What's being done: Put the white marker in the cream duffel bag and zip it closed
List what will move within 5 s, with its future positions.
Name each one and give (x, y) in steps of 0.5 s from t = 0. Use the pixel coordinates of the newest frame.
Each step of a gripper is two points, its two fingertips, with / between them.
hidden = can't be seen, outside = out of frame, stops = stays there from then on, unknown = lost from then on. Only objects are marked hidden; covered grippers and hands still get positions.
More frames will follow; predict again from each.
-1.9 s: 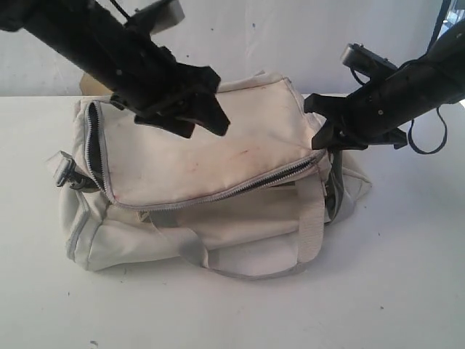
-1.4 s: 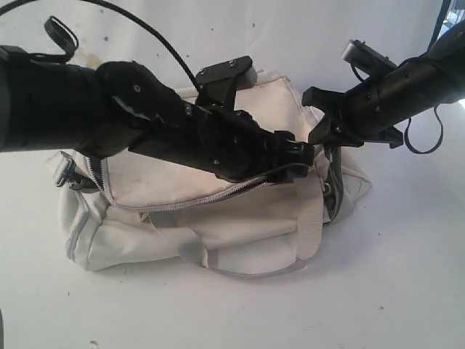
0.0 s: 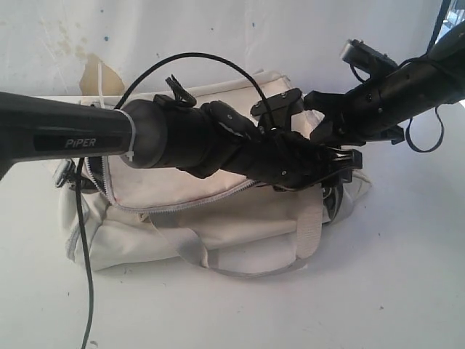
robot's left gripper: (320, 180)/(360, 176) (309, 172)/(346, 172) (315, 169)/(332, 173) (311, 173)/(322, 175) (310, 177)/(329, 180) (324, 196)/(324, 196) (321, 198)/(322, 198) (306, 221)/(307, 222) (255, 212)/(255, 212) (174, 185)/(174, 186) (118, 166)/(118, 166)
robot's right gripper: (310, 141)/(314, 143) (300, 136)/(304, 137) (295, 141)/(299, 143) (296, 150)/(300, 151) (294, 154)/(298, 154) (295, 158)/(299, 158) (301, 159)/(305, 159) (304, 161)/(308, 162) (306, 152)/(310, 153) (311, 138)/(316, 139) (318, 132)/(323, 133)

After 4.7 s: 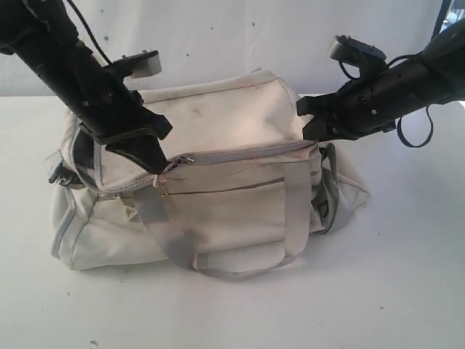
cream duffel bag: (197, 173) (203, 173) (203, 172) (203, 173) (203, 173) (203, 173) (203, 173) (203, 173) (203, 173) (203, 172) (201, 160)
robot's left gripper: (158, 172)/(158, 172) (135, 167)/(135, 167) (185, 216)/(192, 218) (173, 225)/(188, 228) (174, 251)/(192, 254) (137, 205)/(157, 210) (65, 182)/(78, 183) (7, 174)/(21, 174) (6, 174)/(20, 174) (6, 174)/(20, 174) (11, 173)/(25, 173)
robot's right gripper: (309, 137)/(313, 138) (318, 133)/(323, 134) (299, 121)/(304, 123) (297, 131)/(325, 135) (307, 130)/(335, 127) (251, 154)/(277, 141) (210, 183)/(231, 161) (165, 220)/(186, 182) (175, 212)/(192, 180) (183, 195)/(184, 193) (168, 143)/(169, 142)

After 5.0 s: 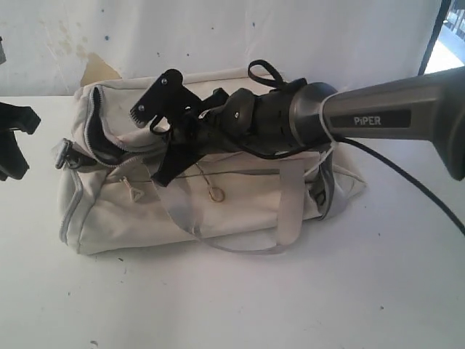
cream duffel bag: (201, 160) (204, 156) (204, 156) (204, 156) (204, 156) (204, 156) (202, 155) (198, 153) (195, 153) stops
robot's left gripper: (11, 173)/(25, 173) (76, 196)/(86, 195) (128, 186)/(143, 182) (177, 193)/(197, 192) (162, 196)/(183, 197) (162, 196)/(182, 197) (161, 197)/(181, 199) (161, 190)/(181, 194) (159, 175)/(190, 182) (163, 185)/(191, 202) (173, 161)/(202, 174)
robot's right gripper: (168, 143)/(169, 142) (174, 157)/(187, 145) (167, 141)/(201, 132) (233, 168)/(261, 166) (217, 166)/(243, 184) (222, 165)/(244, 184) (219, 159)/(222, 161) (199, 119)/(201, 122) (190, 119)/(192, 122) (187, 121)/(189, 124) (186, 120)/(188, 124)

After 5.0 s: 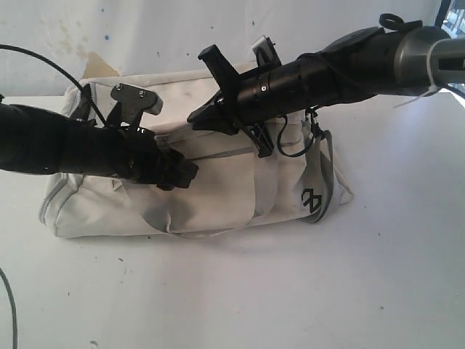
cream duffel bag: (193, 153) (193, 153) (193, 153) (192, 156) (191, 160) (190, 163) (189, 167) (188, 169) (184, 168) stops
robot's left gripper: (173, 161)/(202, 174) (188, 154)/(196, 157) (190, 156)/(191, 157) (178, 191)/(179, 192) (154, 196)/(155, 197) (110, 189)/(111, 189) (61, 182)/(63, 182) (50, 158)/(51, 158) (48, 157)/(49, 157) (41, 156)/(43, 156) (42, 157)/(43, 157)
robot's right gripper: (186, 120)/(188, 124) (186, 120)/(188, 123) (185, 121)/(188, 124) (197, 138)/(199, 141) (202, 151)/(205, 153) (211, 155)/(214, 156) (223, 164)/(227, 165) (234, 166)/(238, 166) (232, 160)/(248, 158) (223, 162)/(251, 158) (213, 144)/(240, 139)

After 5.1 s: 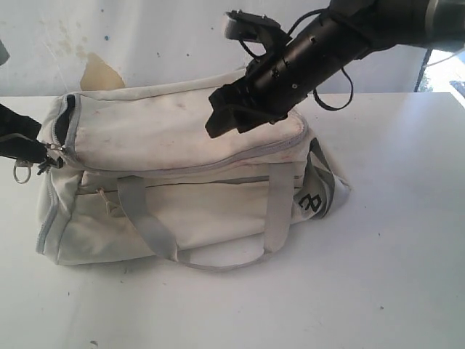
robot's left gripper: (42, 157)/(43, 157) (41, 158)/(42, 158) (41, 158)/(42, 157) (46, 164)/(48, 163) (61, 149)/(63, 148) (73, 136)/(74, 135) (59, 138)/(60, 137) (44, 138)/(45, 136) (50, 114)/(51, 113) (51, 106)/(52, 104) (53, 111)/(54, 110)
robot's right gripper: (208, 133)/(235, 129) (110, 127)/(139, 106) (67, 172)/(95, 144) (65, 184)/(87, 153) (67, 187)/(87, 142) (73, 174)/(87, 140) (84, 171)/(93, 156) (92, 174)/(94, 170) (91, 168)/(93, 165) stops

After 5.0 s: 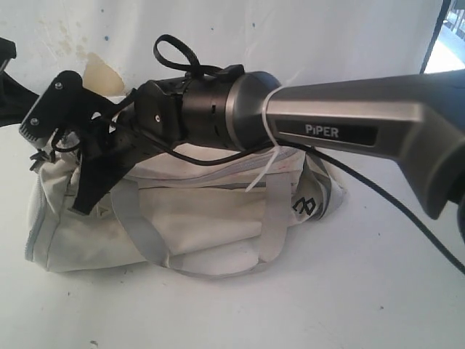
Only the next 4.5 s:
cream duffel bag: (177, 172) (173, 172) (170, 172) (171, 174) (171, 176) (176, 179) (180, 181) stops
robot's left gripper: (53, 111)/(54, 110) (56, 101)/(57, 100) (57, 82)/(58, 81) (49, 98)/(50, 96) (46, 94)/(47, 93) (34, 69)/(35, 68) (41, 72)/(42, 71) (24, 77)/(46, 56) (1, 60)/(22, 52) (11, 87)/(38, 87)
robot's right gripper: (88, 168)/(90, 165) (77, 186)/(104, 159) (83, 166)/(102, 151) (115, 165)/(118, 162) (116, 165)/(118, 162) (128, 176)/(130, 172) (139, 168)/(140, 165) (139, 198)/(166, 166) (176, 166)/(211, 145) (248, 147)/(268, 144)

